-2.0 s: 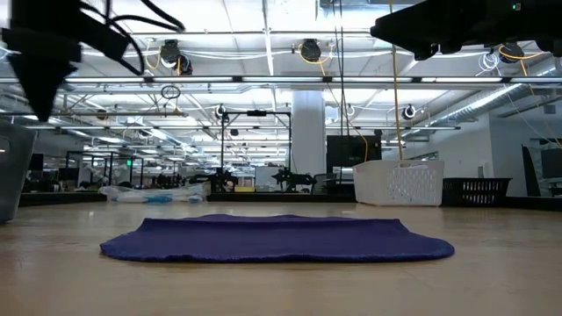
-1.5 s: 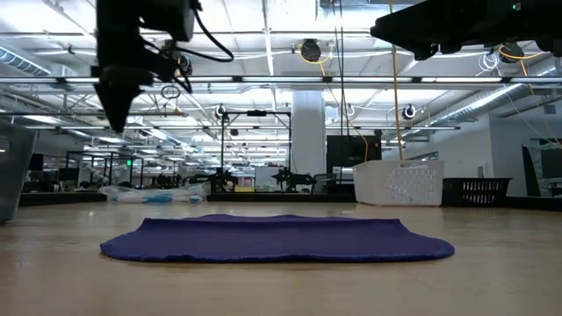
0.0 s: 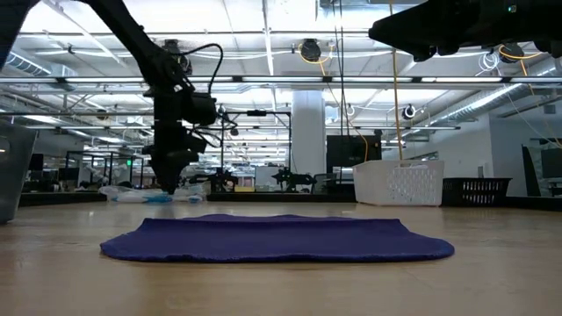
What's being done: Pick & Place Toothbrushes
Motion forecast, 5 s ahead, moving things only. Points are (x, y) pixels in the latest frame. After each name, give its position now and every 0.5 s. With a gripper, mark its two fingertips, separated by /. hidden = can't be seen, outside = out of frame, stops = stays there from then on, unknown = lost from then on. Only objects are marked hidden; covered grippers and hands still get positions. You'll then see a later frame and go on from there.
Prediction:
wrapped blue and white toothbrush: (158, 197) (160, 197) (157, 187) (158, 168) (188, 151) (218, 134) (251, 110) (296, 63) (326, 59) (340, 63) (345, 66)
robot's left gripper: (167, 193)/(172, 195) (165, 196)/(165, 197) (166, 182)/(166, 182) (170, 160)/(170, 160) (174, 146)/(174, 146) (198, 140)/(198, 140) (257, 97)/(257, 97) (294, 51)/(294, 51) (327, 53)/(327, 53) (335, 52)/(335, 52) (342, 51)/(342, 51)
robot's right gripper: (371, 40)/(369, 46) (371, 40)/(369, 46) (371, 41)/(368, 46) (371, 41)/(368, 46) (371, 40)/(368, 46) (371, 42)/(369, 47) (367, 43)/(365, 49) (358, 39)/(357, 47) (354, 42)/(354, 50) (344, 53)/(345, 60) (342, 52)/(343, 57)

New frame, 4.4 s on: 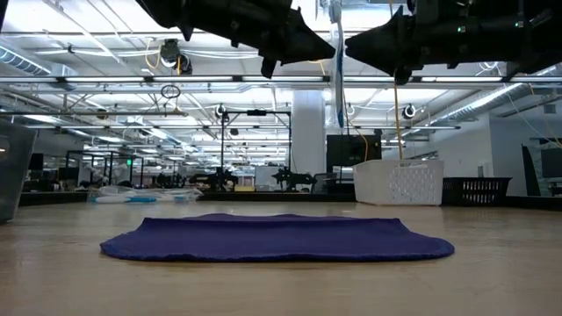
wrapped blue and white toothbrush: (338, 62) (345, 66) (346, 65) (355, 74) (377, 97) (395, 123) hidden hidden hidden hidden hidden
robot's left gripper: (334, 53)/(334, 53) (342, 52)/(342, 52) (339, 57)/(340, 57) (333, 71)/(340, 62) (334, 72)/(340, 63) (335, 70)/(341, 61) (335, 69)/(341, 60) (335, 70)/(341, 61) (335, 71)/(340, 62) (332, 77)/(338, 68) (330, 81)/(336, 73)
robot's right gripper: (345, 55)/(346, 62) (342, 50)/(343, 57) (342, 54)/(342, 54) (354, 57)/(354, 57) (375, 86)/(375, 86) (395, 110)/(395, 110) (401, 140)/(401, 140) (400, 149)/(401, 149) (397, 150)/(405, 150) (383, 132)/(386, 135) (415, 96)/(405, 108)

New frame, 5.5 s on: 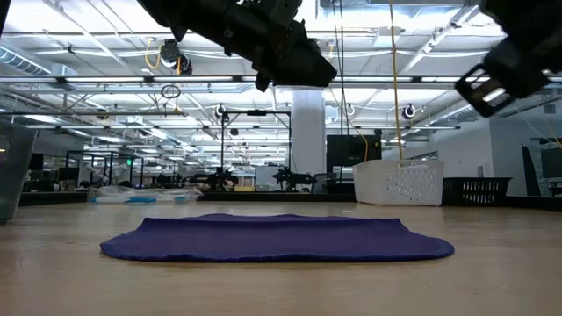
wrapped green and white toothbrush: hidden hidden hidden hidden hidden hidden (542, 135) (490, 48) (451, 10) (417, 7) (398, 7)
robot's left gripper: (329, 82)/(335, 75) (328, 85)/(333, 78) (322, 96)/(328, 89) (315, 106)/(321, 98) (317, 96)/(323, 85) (318, 86)/(322, 74) (327, 72)/(332, 58) (342, 42)/(347, 26) outside outside outside
robot's right gripper: outside/(525, 83) outside outside outside outside outside outside (500, 55)/(500, 55) (439, 8)/(439, 8) (402, 4)/(402, 4) (383, 1)/(383, 1)

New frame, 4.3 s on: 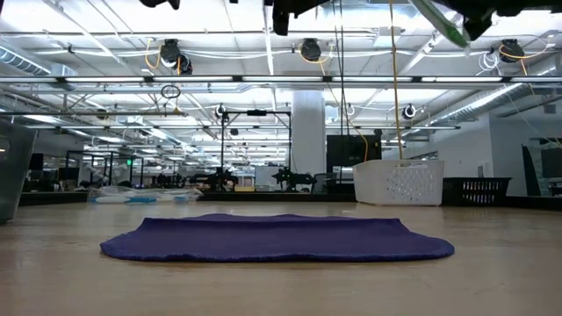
wrapped green and white toothbrush: (424, 7) (406, 7) (387, 8) (375, 8) (354, 13) (262, 22) (166, 23) (71, 25) (13, 25) hidden hidden
robot's left gripper: outside outside outside outside outside outside outside (10, 14)/(10, 14) outside outside outside
robot's right gripper: (416, 1)/(416, 1) (388, 0)/(388, 0) (376, 11)/(376, 11) (375, 11)/(375, 11) (375, 14)/(374, 15) (375, 14)/(374, 18) (375, 18)/(374, 21) (375, 24)/(374, 26) stops

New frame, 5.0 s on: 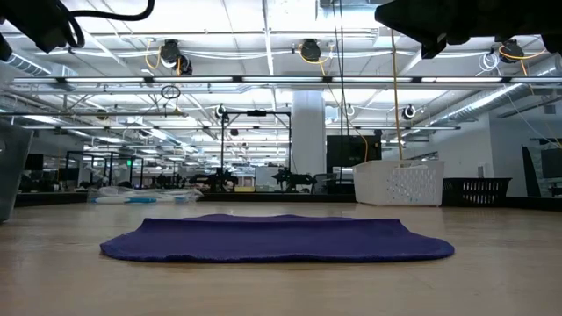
wrapped blue and white toothbrush: (140, 199) (140, 199) (140, 199) (140, 199) (140, 199) (140, 199) (140, 199) (141, 199) (144, 199) (140, 198) (151, 169)
robot's left gripper: outside outside outside (66, 127)/(65, 128) (137, 148)/(140, 149) (152, 156)/(157, 156) (141, 187)/(144, 189) (137, 197)/(140, 199) (143, 199)/(143, 199) (139, 197)/(139, 197) (156, 166)/(156, 166)

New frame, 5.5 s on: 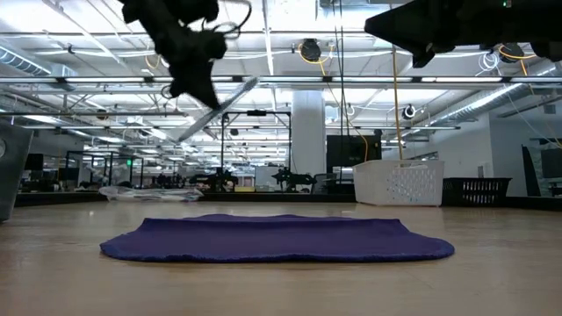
wrapped blue and white toothbrush: (218, 110) (287, 41) (327, 42) (353, 40) (355, 36) (356, 37) (365, 48) (383, 83) (392, 122) (398, 146) (400, 154)
robot's left gripper: (221, 109)/(221, 109) (289, 41)/(289, 41) (337, 36)/(337, 36) (352, 31)/(352, 31) (352, 29)/(352, 29) (351, 33)/(352, 29) (344, 52)/(349, 43) (344, 55)/(348, 45) (343, 58)/(347, 48) (342, 58)/(347, 48) (332, 76)/(338, 69)
robot's right gripper: (364, 38)/(364, 39) (358, 32)/(356, 41) (355, 29)/(354, 40) (352, 34)/(352, 44) (353, 33)/(352, 38) (353, 36)/(353, 36) (367, 49)/(367, 49) (385, 86)/(385, 87) (396, 118)/(396, 118) (400, 147)/(400, 147) (398, 150)/(404, 151)

